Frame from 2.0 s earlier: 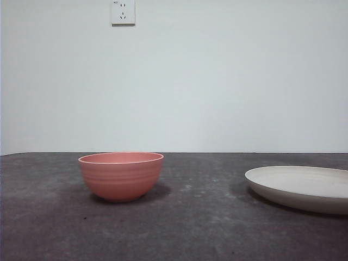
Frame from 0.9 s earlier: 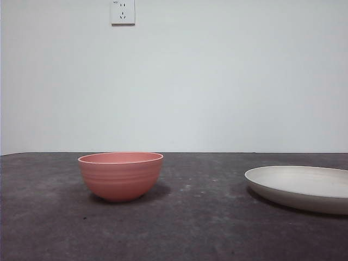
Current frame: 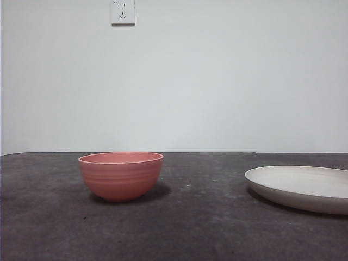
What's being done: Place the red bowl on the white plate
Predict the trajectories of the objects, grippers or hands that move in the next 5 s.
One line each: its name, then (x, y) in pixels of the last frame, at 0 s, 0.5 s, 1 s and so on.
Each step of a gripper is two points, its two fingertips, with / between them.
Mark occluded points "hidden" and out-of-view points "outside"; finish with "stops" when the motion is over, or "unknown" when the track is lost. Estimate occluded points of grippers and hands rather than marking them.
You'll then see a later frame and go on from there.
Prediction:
red bowl: (121, 176) (121, 176) (121, 176) (121, 176) (121, 176) (121, 176) (121, 176) (121, 176) (119, 173) (157, 125) (224, 99)
left gripper: outside outside outside (11, 56)/(23, 34) (40, 94)/(70, 75) (61, 131)/(99, 118) (70, 159)/(107, 150) (77, 174)/(101, 168) (81, 169)/(95, 166) (121, 120)/(132, 118) (188, 103)/(197, 99)

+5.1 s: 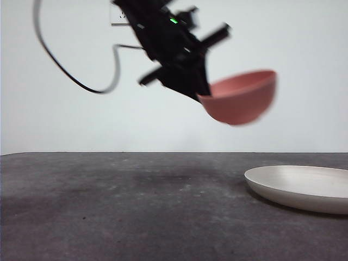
red bowl: (238, 97) (297, 138) (305, 169) (310, 175) stops
left gripper: (202, 103)/(210, 98) (256, 139)/(264, 135) (261, 167)/(272, 165) (253, 167)/(286, 156) (200, 60)/(228, 45) outside (76, 34)/(90, 0) (71, 30)/(88, 0) stops

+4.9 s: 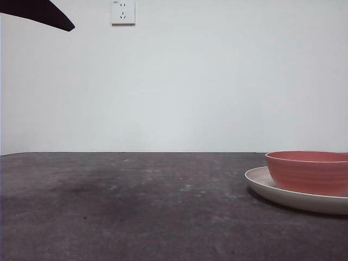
red bowl: (309, 174) (300, 171) (251, 145) (199, 142) (172, 163) (172, 169) stops
white plate: (315, 190) (304, 187) (258, 160) (207, 157) (179, 178) (179, 183) stops
left gripper: (72, 29)/(89, 0) (72, 29)/(89, 0) (72, 29)/(89, 0) (72, 29)/(89, 0) (72, 29)/(89, 0) (72, 29)/(89, 0) (72, 29)/(89, 0) (72, 29)/(89, 0) (72, 29)/(89, 0) (77, 16)/(84, 4) (79, 12)/(83, 5)
right gripper: outside outside (293, 153)/(301, 156) (260, 157)/(267, 159) (232, 176)/(239, 178) (234, 160)/(247, 166) (248, 87)/(270, 99) (265, 52)/(290, 71) (278, 48)/(302, 70) (291, 58)/(301, 66) (290, 57)/(296, 62)

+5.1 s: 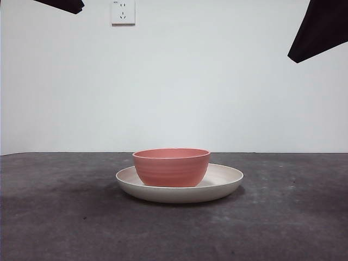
right gripper: (289, 57)/(296, 62) (289, 57)/(296, 62) (289, 57)/(296, 62) (289, 57)/(296, 62) (289, 57)/(296, 62) (289, 57)/(296, 62) (289, 57)/(296, 62) (290, 55)/(297, 61) (309, 32)/(316, 36) outside outside

